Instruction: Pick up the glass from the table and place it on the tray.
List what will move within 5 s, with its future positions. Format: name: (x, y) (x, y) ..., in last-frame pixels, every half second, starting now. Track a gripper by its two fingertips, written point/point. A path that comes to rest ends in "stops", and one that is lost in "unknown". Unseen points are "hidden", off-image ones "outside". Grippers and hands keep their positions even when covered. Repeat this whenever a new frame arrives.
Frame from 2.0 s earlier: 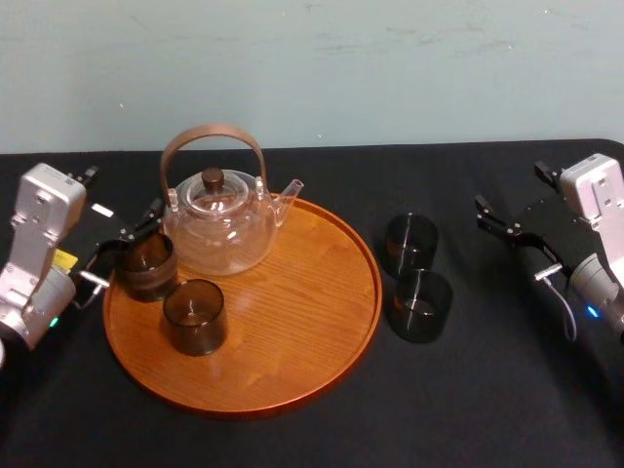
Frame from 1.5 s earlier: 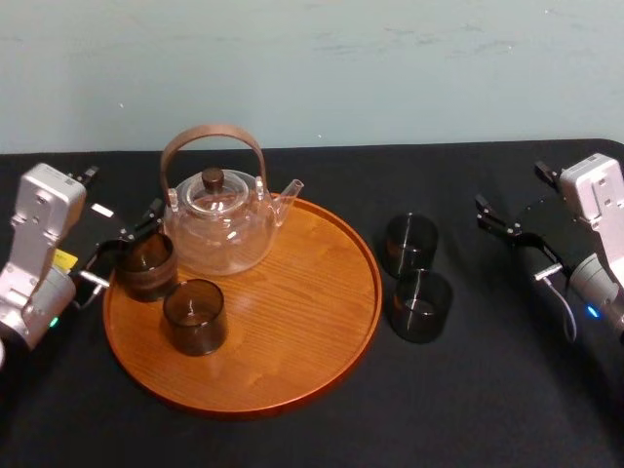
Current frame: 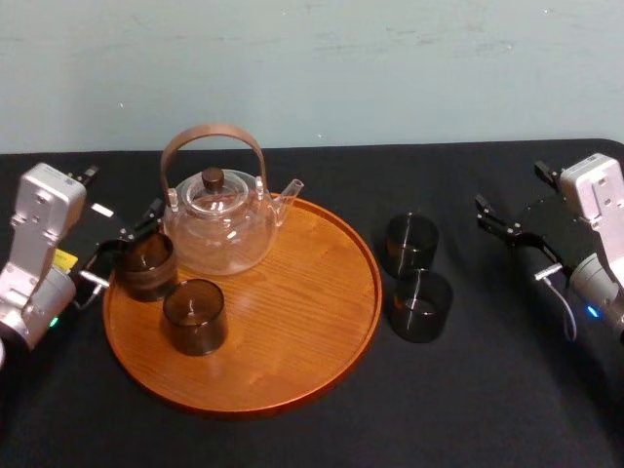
robot's right gripper: (480, 189)/(536, 160) (473, 216)/(528, 185) (463, 265)/(516, 228) (434, 309)/(481, 269) (424, 325)/(470, 287) (427, 325)/(473, 289) (410, 317)/(453, 282) (395, 307)/(438, 274) (393, 307)/(435, 274) stops

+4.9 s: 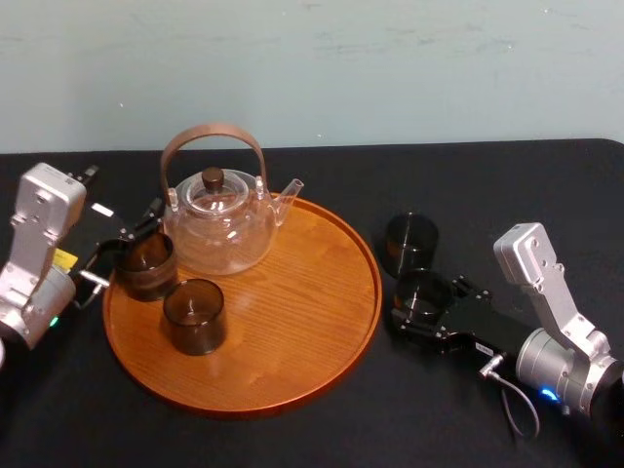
smoky glass cup: (422, 305) (399, 302) (340, 310) (315, 312) (301, 315) (302, 319) (298, 324) stops
robot's right gripper: (395, 305)/(433, 275) (369, 310)/(406, 274) (311, 322)/(347, 280) (279, 319)/(314, 277) (275, 329)/(309, 288) (275, 329)/(310, 288) (275, 329)/(313, 283) (305, 299)/(346, 249) (389, 283)/(434, 243) (435, 259)/(481, 230) (414, 253)/(458, 227)

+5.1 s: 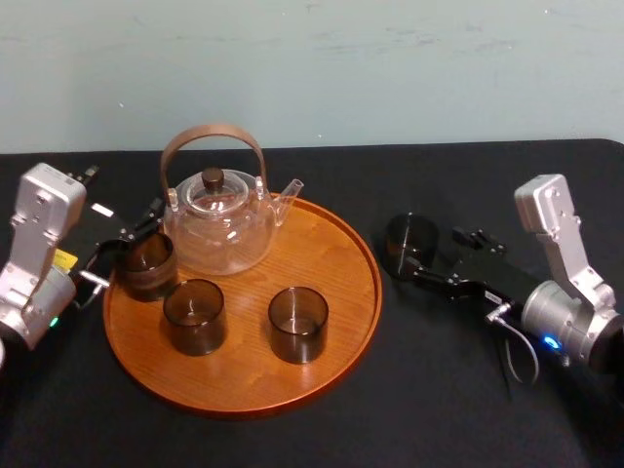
smoky glass cup: (409, 246) (409, 246) (409, 246) (411, 245) (412, 243) (405, 238) (394, 231) (382, 225) (368, 224) (354, 229) (342, 235)
robot's right gripper: (410, 253)/(454, 227) (392, 246)/(434, 219) (386, 239)/(429, 214) (388, 238)/(427, 216) (389, 238)/(428, 216) (387, 225)/(427, 201) (371, 221)/(411, 193) (358, 222)/(397, 193) (344, 224)/(382, 193) (329, 230)/(366, 200) (317, 236)/(353, 204)

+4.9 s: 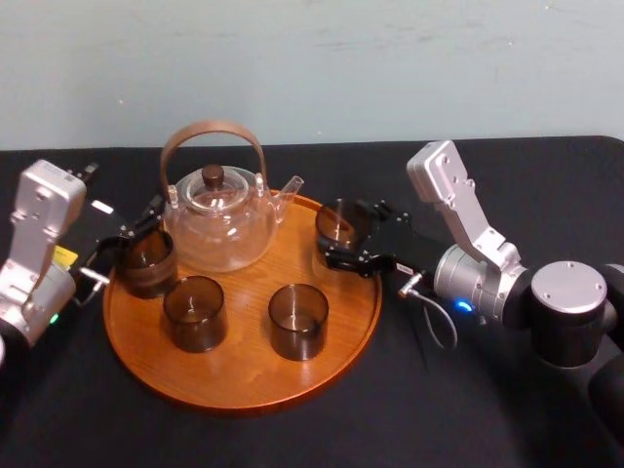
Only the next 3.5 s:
smoky glass cup: (343, 234) (337, 241) (336, 247) (332, 256) stops
robot's right gripper: (318, 235)/(355, 203) (314, 241)/(350, 209) (314, 245)/(350, 213) (312, 246)/(352, 210) (313, 241)/(354, 205) (331, 215)/(374, 177) (407, 208)/(453, 175) (452, 211)/(501, 185)

